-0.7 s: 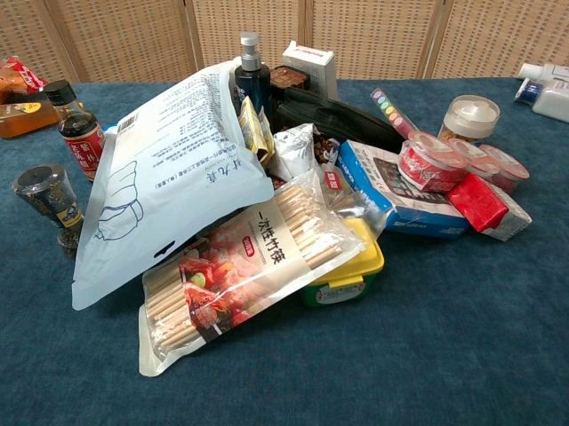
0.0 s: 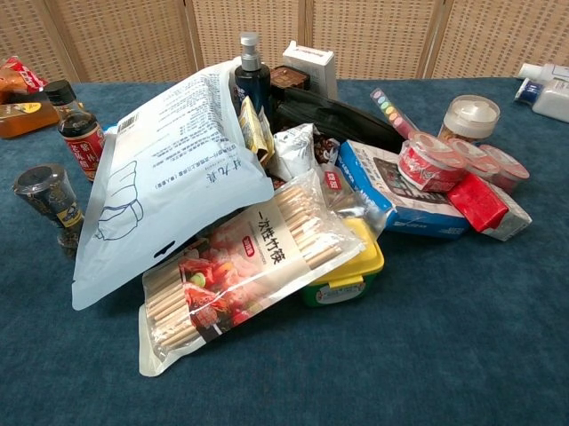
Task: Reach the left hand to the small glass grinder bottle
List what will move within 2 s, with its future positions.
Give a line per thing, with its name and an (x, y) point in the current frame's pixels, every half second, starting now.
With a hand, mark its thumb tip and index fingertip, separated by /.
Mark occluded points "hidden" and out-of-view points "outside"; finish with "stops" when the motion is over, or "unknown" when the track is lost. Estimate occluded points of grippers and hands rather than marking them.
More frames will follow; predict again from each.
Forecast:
small glass grinder bottle: (56, 209) (56, 209) (58, 211) (43, 209) (33, 160)
left robot hand: outside (66, 241)/(63, 139) (84, 237)/(83, 169) (87, 219)/(68, 198) (70, 153)/(44, 143)

